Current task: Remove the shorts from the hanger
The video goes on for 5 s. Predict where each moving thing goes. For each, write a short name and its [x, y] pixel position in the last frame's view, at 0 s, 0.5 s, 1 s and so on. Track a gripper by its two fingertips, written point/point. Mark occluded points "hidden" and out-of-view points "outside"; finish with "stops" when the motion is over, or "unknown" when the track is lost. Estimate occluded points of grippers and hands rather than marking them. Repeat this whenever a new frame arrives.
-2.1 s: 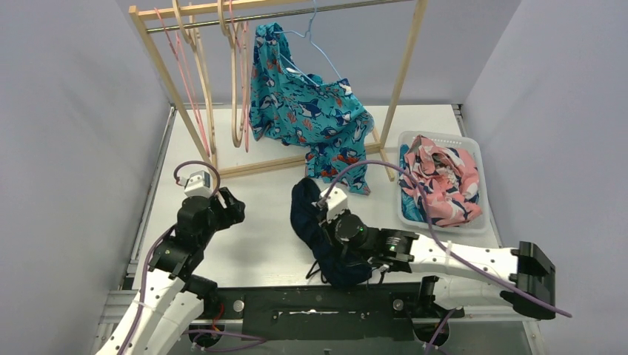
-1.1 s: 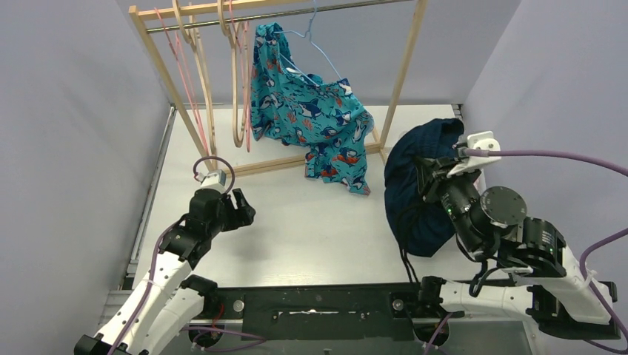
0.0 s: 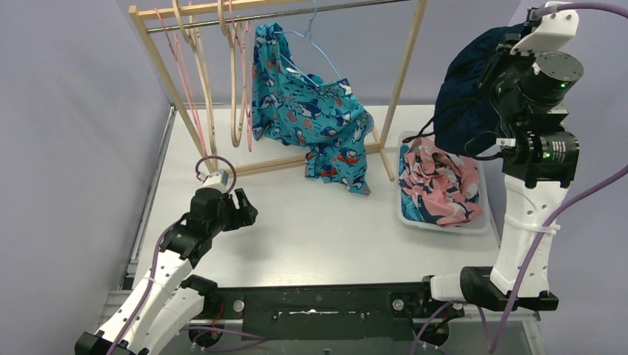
navy shorts: [478, 90] [433, 185] [436, 186] [439, 187] [435, 189] [428, 190] stops
robot's right gripper: [492, 55]/[497, 55] [428, 171]/[432, 171] [424, 176]/[439, 181] [442, 151]/[461, 159] [408, 191]/[421, 197] [420, 162]/[449, 171] [409, 148]/[433, 158] [362, 147]/[386, 137] [342, 108]/[365, 99] [315, 111]/[338, 96] [319, 98]/[326, 93]

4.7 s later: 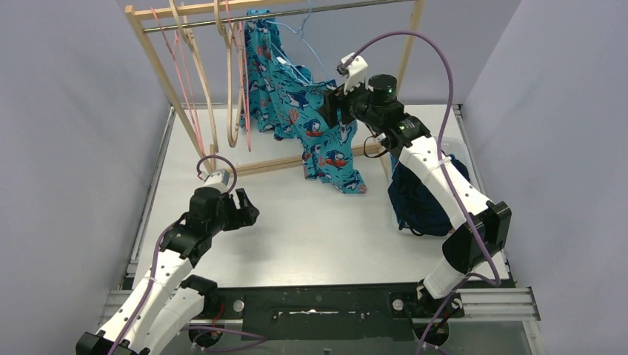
teal shark-print shorts: [302, 108] [309, 109] [316, 110] [317, 114] [322, 116] [331, 129] [332, 129] [333, 172] [325, 188] [314, 194] [304, 200]
light blue wire hanger: [297, 51] [305, 49] [312, 47] [322, 46] [328, 44] [333, 52] [328, 53] [332, 126] [319, 177] [299, 201] [287, 217]
robot's left gripper: [238, 213]/[256, 210] [236, 212]/[255, 210] [236, 213]/[255, 210] [236, 213]/[255, 210] [236, 212]/[254, 209] [235, 212]/[254, 209] [235, 212]/[254, 209] [238, 212]/[259, 210] [260, 204]/[278, 201] [271, 201]/[280, 200] [263, 197]/[277, 198]
robot's right gripper: [320, 108]/[337, 97] [317, 100]/[324, 95] [318, 96]/[326, 92] [319, 84]/[327, 80] [323, 74]/[332, 70] [333, 93]/[341, 88] [333, 96]/[340, 90] [345, 163]/[351, 157] [332, 218]/[336, 213] [315, 241]/[317, 235] [308, 252]/[310, 247]

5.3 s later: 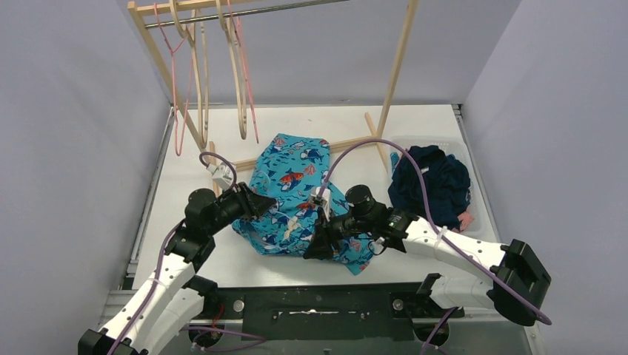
teal shark-print shorts: [297, 204] [292, 207] [286, 209] stops
light blue wire hanger: [281, 226] [272, 225] [273, 225] [271, 224] [269, 223] [267, 222] [274, 217] [289, 209] [288, 214] [292, 224] [292, 229]
robot's left gripper: [270, 198]/[274, 198] [265, 198]/[266, 198] [264, 203]/[265, 203] [262, 204]/[263, 204] [260, 206]/[260, 206] [259, 207]/[260, 207] [258, 203]/[259, 203] [256, 202]/[257, 202] [255, 201]/[255, 201] [266, 207]/[266, 207] [271, 209]/[272, 209]
robot's right gripper: [305, 254]/[306, 249] [304, 237]/[315, 218] [310, 226]/[313, 222] [303, 220]/[313, 207] [309, 213]/[310, 213] [299, 216]/[303, 212] [322, 200]/[323, 199] [342, 200]/[342, 200] [336, 219]/[344, 216] [330, 220]/[335, 199] [334, 230]/[334, 225]

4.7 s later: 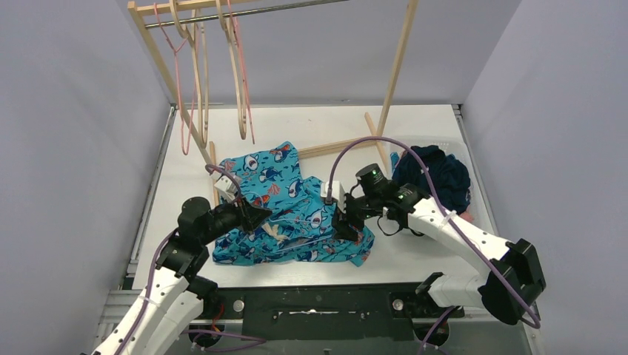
teal shark-print shorts: [285, 212] [285, 212] [285, 212] [289, 207] [296, 204] stops
light blue wire hanger: [292, 229] [292, 228] [296, 230] [309, 215] [322, 194] [341, 186] [349, 151] [339, 95] [321, 64] [312, 55] [313, 59]
robot's left gripper: [270, 209]/[271, 209] [271, 208]/[271, 208] [260, 202]/[275, 209] [247, 199]/[265, 204] [241, 202]/[260, 204] [241, 205]/[258, 207] [240, 205]/[258, 206] [242, 207]/[260, 208] stops
robot's right gripper: [333, 235]/[334, 219] [333, 227]/[333, 227] [337, 237]/[337, 237] [349, 230]/[349, 230] [366, 215]/[366, 215] [375, 233]/[375, 233] [394, 190]/[395, 190] [374, 137]/[375, 137] [348, 87]/[348, 87] [343, 133]/[368, 123] [319, 242]/[331, 215]

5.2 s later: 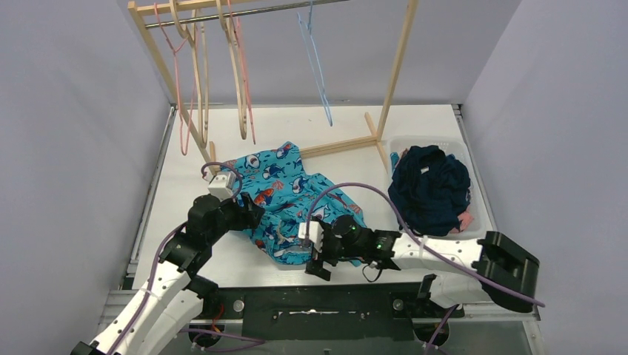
teal shark-print shorts: [295, 206] [295, 206] [294, 202] [291, 198] [293, 198] [300, 202] [303, 204] [308, 211] [329, 215] [371, 197] [425, 165]
robot's right gripper: [307, 268]/[311, 239] [297, 267]/[297, 238] [299, 243]/[310, 218] [292, 229]/[304, 211] [314, 230]/[315, 229] [323, 200]/[324, 199] [289, 195]/[314, 192] [301, 205]/[317, 203] [338, 214]/[340, 214] [378, 170]/[381, 170] [437, 124]/[440, 125]

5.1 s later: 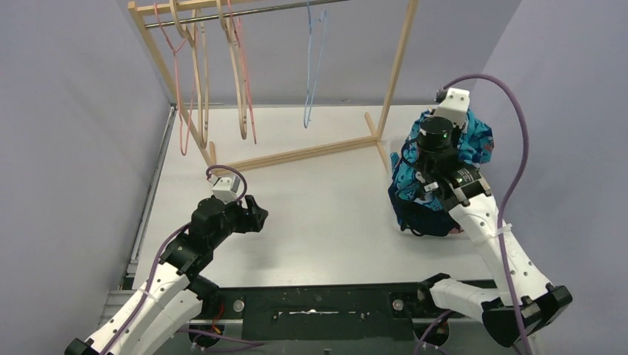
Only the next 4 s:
teal shark-print shorts: [440, 157] [430, 179] stops
robot's left gripper: [247, 208]/[265, 211] [246, 210]/[264, 211] [220, 214]/[241, 207] [178, 217]/[198, 199] [144, 202]/[162, 177] [105, 175]/[132, 149] [154, 147]/[189, 140] [182, 157]/[214, 156] [139, 158]/[174, 144]
robot's right gripper: [443, 130]/[446, 130] [430, 181]/[439, 185] [440, 156]/[462, 167] [434, 163]/[456, 174] [434, 165]/[457, 175] [434, 161]/[459, 171] [429, 163]/[455, 171] [424, 162]/[450, 169] [429, 149]/[462, 156]

